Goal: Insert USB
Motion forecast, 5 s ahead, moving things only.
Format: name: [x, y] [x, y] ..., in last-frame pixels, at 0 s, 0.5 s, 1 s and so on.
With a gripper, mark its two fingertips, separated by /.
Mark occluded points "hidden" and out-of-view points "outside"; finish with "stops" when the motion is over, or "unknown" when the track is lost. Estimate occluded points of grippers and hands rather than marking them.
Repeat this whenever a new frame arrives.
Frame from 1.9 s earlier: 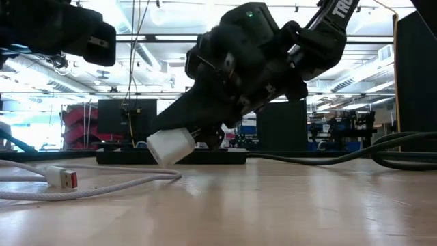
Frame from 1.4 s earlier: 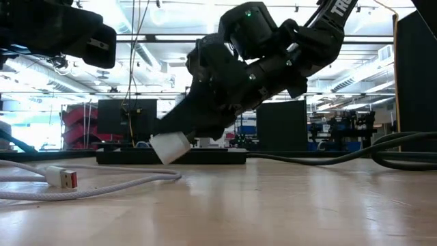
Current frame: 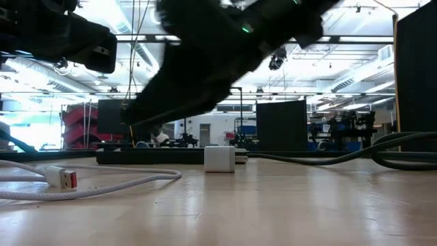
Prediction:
white braided USB cable: [79, 181] [79, 181] [73, 181] [57, 176] [55, 169] [80, 164] [94, 154] stops
robot's left gripper: [107, 32]/[107, 32] [106, 35]/[106, 35] [108, 35]/[108, 35] outside outside outside [136, 21]/[131, 11] [149, 5]/outside [155, 4]/outside [156, 5]/outside [156, 2]/outside
robot's right gripper: [125, 119]/[135, 124] [41, 182]/[69, 182] [68, 190]/[73, 188] [61, 162]/[61, 162] [26, 91]/[26, 91] [167, 8]/[167, 8] [156, 2]/[156, 2] outside [151, 3]/[151, 3] stops

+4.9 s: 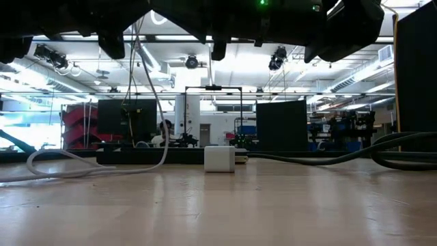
white braided USB cable: [94, 154] [94, 153] [102, 150] [104, 150] [102, 149] [100, 149] [99, 148] [99, 148] [98, 149] [96, 147] [94, 147]
robot's left gripper: [156, 3]/outside outside outside [164, 1]/outside [165, 29]/[161, 19] [172, 43]/[169, 35] [161, 39]/[156, 29] [159, 44]/[156, 38] [157, 42]/[156, 42] [154, 22]/[154, 22] [143, 12]/[143, 12]
robot's right gripper: [151, 3]/[151, 3] [150, 7]/[150, 7] [149, 14]/[150, 15] [149, 21]/[149, 21] [139, 45]/[139, 45] [134, 53]/[134, 53] [134, 52]/[134, 52] [135, 52]/[135, 52] [135, 55]/[135, 55] [155, 42]/[166, 48] [202, 121]/[209, 123]

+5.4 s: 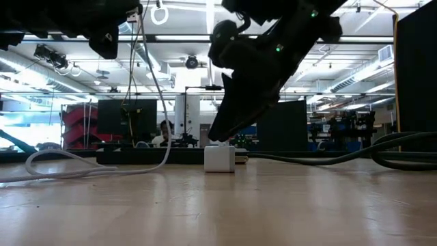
white USB wall charger: [220, 159] [220, 159] [211, 160] [163, 18] hidden hidden hidden hidden [199, 4] [211, 127] [218, 160]
white braided USB cable: [94, 147] [94, 147] [94, 147] [91, 148] [85, 148] [96, 151] [98, 155] [99, 156] [98, 157] [93, 154] [92, 153]
robot's left gripper: [139, 6]/[139, 5] [138, 5]/[138, 4] [138, 3]/[137, 2] outside outside outside outside outside outside outside outside
robot's right gripper: [211, 139]/[218, 140] [207, 177]/[214, 172] [199, 173]/[201, 172] outside/[137, 9] outside outside outside outside outside [196, 160]/[194, 167] [202, 164]/[203, 172]

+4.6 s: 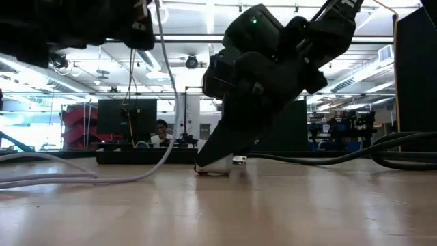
white USB wall charger: [214, 158] [218, 161] [220, 160] [218, 160] [226, 159] [238, 158] [239, 158] [236, 158] [215, 160] [194, 161] [210, 161]
robot's right gripper: [200, 170]/[200, 175] [206, 163]/[207, 170] [211, 131]/[210, 129] [215, 155]/[217, 146] [215, 158]/[218, 146] [220, 161]/[224, 148] [226, 147]/[237, 140] [235, 160]/[244, 155] [219, 160]/[225, 163] [202, 164]/[203, 166] [213, 129]/[215, 135]

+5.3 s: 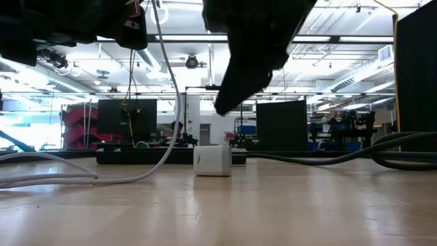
white USB wall charger: [212, 161] [212, 161] [214, 161] [214, 161] [213, 161] [207, 134] [199, 89] [190, 44] [183, 23] [187, 7] [187, 7]
robot's right gripper: [218, 110]/[219, 114] [222, 146]/[225, 147] [214, 177]/[219, 174] [214, 178]/[217, 176] [214, 177]/[216, 176] [213, 177]/[215, 176] [163, 150]/[169, 151] [168, 49]/[175, 57] [164, 30]/[171, 39] [170, 4]/[177, 15] [171, 3]/[178, 14]

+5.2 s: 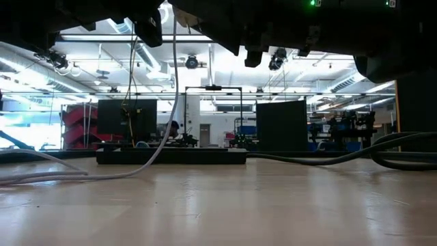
robot's right gripper: [171, 1]/[178, 13] [168, 1]/[175, 13] [159, 2]/[168, 13] outside/[169, 7] outside/[175, 10] outside/[172, 4] outside/[170, 1] outside/[171, 3] outside/[171, 2] outside/[170, 3] outside/[169, 7]

